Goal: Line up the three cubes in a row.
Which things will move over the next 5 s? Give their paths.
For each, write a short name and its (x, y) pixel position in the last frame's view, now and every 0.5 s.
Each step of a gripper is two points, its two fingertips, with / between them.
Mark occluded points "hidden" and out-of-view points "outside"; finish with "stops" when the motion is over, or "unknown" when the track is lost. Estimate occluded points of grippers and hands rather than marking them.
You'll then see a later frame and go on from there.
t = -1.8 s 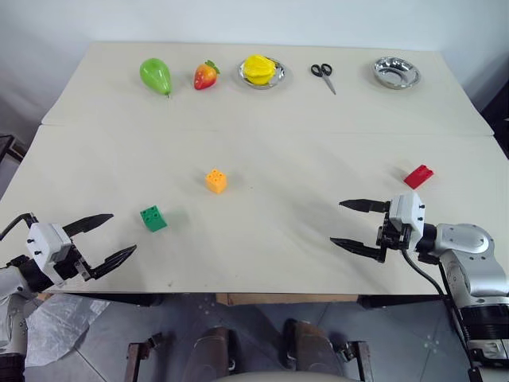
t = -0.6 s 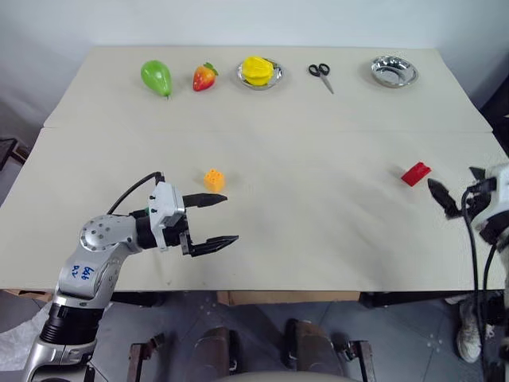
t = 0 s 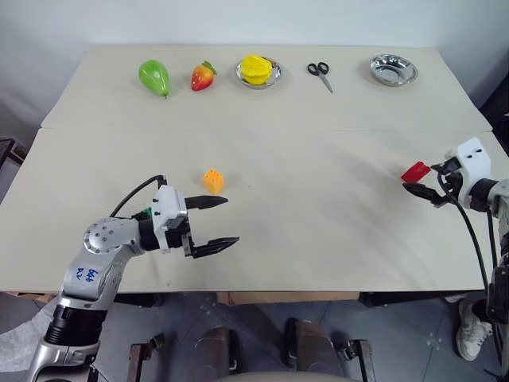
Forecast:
red cube: (415, 174) (379, 174) (327, 190) (306, 197) (309, 197) (307, 197) (306, 197) (309, 197) (312, 197) (317, 198) (312, 197)
green cube: (150, 219) hidden (150, 220) (150, 220) (154, 218) (152, 218) (174, 216) (236, 206) (273, 198) (271, 195) (266, 197)
left gripper: (228, 200)/(239, 238) (216, 197)/(229, 236) (189, 201)/(207, 236) (121, 202)/(149, 232) (66, 231)/(97, 253) (100, 226)/(123, 249) (163, 205)/(177, 228) (230, 195)/(236, 214) (269, 187)/(271, 203) (268, 183)/(270, 202) (238, 172)/(244, 205)
right gripper: (430, 166)/(402, 184) (389, 169)/(379, 181) (335, 181)/(332, 200) (329, 179)/(329, 211) (320, 198)/(323, 239) (314, 218)/(319, 259) (325, 220)/(326, 261) (351, 214)/(343, 253) (366, 212)/(353, 249) (365, 216)/(352, 251) (351, 211)/(338, 244)

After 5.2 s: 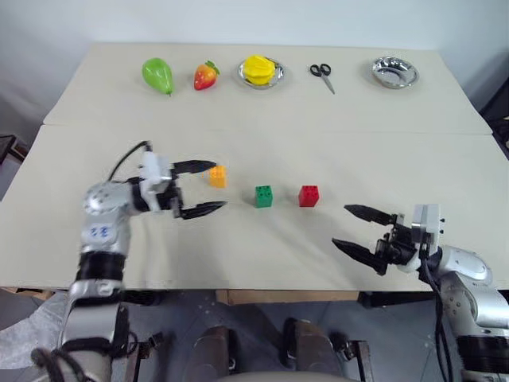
red cube: (309, 196) (315, 197) (316, 198) (319, 198) (319, 198) (317, 198) (317, 198) (317, 198) (319, 198) (316, 198) (310, 197)
green cube: (263, 197) (270, 197) (271, 197) (274, 197) (274, 197) (272, 197) (271, 197) (272, 197) (273, 197) (270, 197) (265, 197)
orange cube: (217, 177) (224, 176) (225, 176) (230, 175) (233, 176) (244, 177) (231, 196) (229, 195) (230, 195) (227, 194) (221, 193)
left gripper: (216, 164)/(227, 202) (99, 228)/(128, 247) (179, 178)/(205, 198) (204, 175)/(237, 183) (225, 167)/(250, 171) (238, 170)/(259, 180) (234, 187)/(242, 205) (234, 182)/(239, 209) (224, 182)/(230, 209) (207, 185)/(213, 212) (183, 190)/(187, 218)
right gripper: (344, 206)/(332, 240) (332, 186)/(319, 224) (332, 193)/(320, 230) (331, 197)/(318, 234) (328, 197)/(315, 233) (328, 197)/(316, 233) (344, 207)/(332, 244) (343, 209)/(330, 246) (343, 203)/(330, 241) (344, 201)/(333, 239) (348, 203)/(338, 241)

